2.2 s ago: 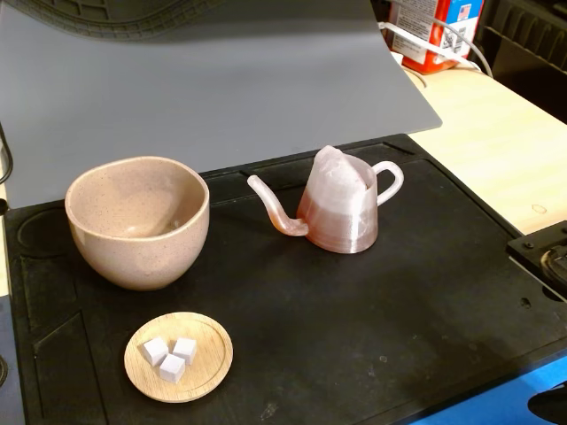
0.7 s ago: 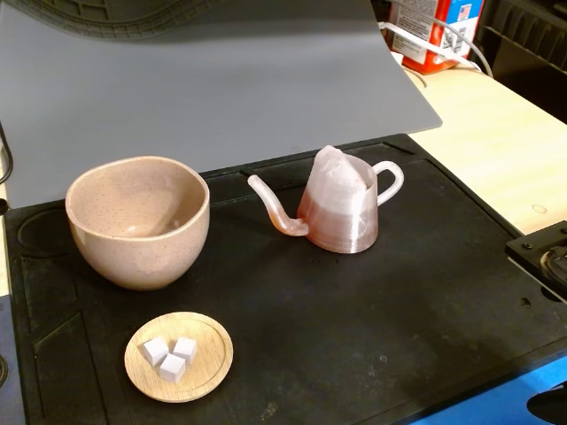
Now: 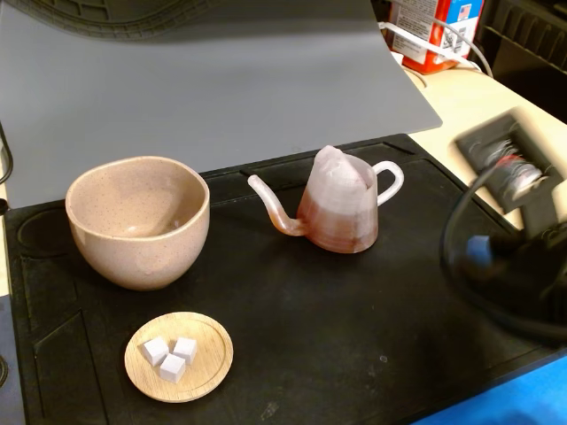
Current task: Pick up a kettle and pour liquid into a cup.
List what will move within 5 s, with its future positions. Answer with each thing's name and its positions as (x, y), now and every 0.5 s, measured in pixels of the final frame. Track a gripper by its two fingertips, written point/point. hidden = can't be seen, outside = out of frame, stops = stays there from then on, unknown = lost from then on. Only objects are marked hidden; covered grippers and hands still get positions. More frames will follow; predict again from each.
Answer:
translucent pink kettle: (333, 202) (333, 202) (333, 202) (333, 202) (333, 201) (333, 201) (312, 143) (301, 125) (298, 121) (275, 98) (259, 86)
gripper: (454, 245)/(438, 251) (416, 182)/(386, 197) (387, 165)/(359, 181) (391, 166)/(364, 182) (388, 153)/(361, 169) (390, 152)/(387, 154) (379, 80)/(376, 82) (358, 68)/(355, 70) (340, 35)/(337, 38) outside outside

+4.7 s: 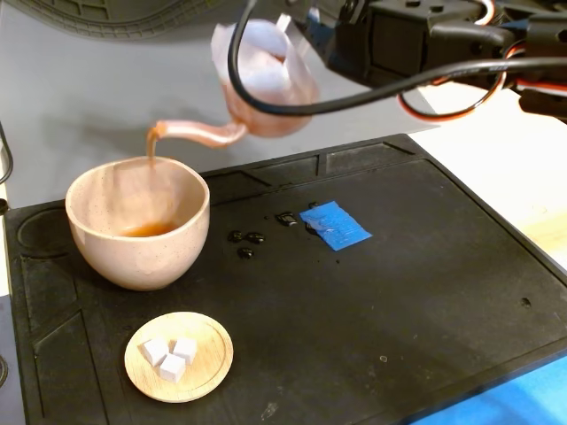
translucent pink kettle: (260, 85) (259, 86) (258, 87) (256, 90) (253, 92) (307, 126) (345, 164) (342, 203) (334, 199) stops
gripper: outside outside outside outside (293, 13)/(291, 16) (335, 30)/(332, 33) (400, 122)/(398, 124) (388, 146)/(386, 148) (380, 149)/(377, 151) (379, 148)/(377, 150) (372, 149)/(353, 168)

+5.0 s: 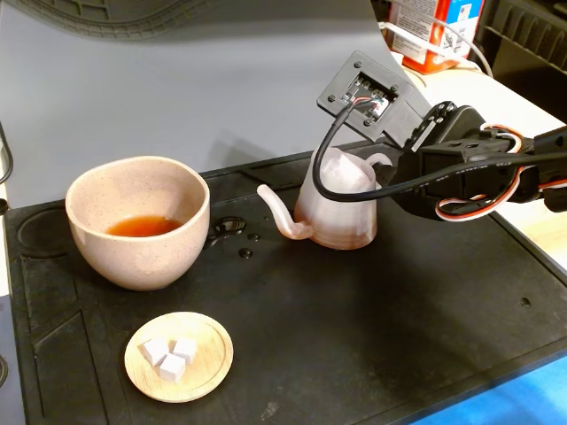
gripper: (372, 149)/(353, 168) (370, 149)/(347, 177) (370, 149)/(346, 176) (361, 157)/(338, 184) (368, 166)/(343, 194) (414, 154)/(390, 175) (467, 144)/(466, 144) (523, 129)/(522, 129) (538, 206)/(537, 206) (523, 274)/(522, 274) outside

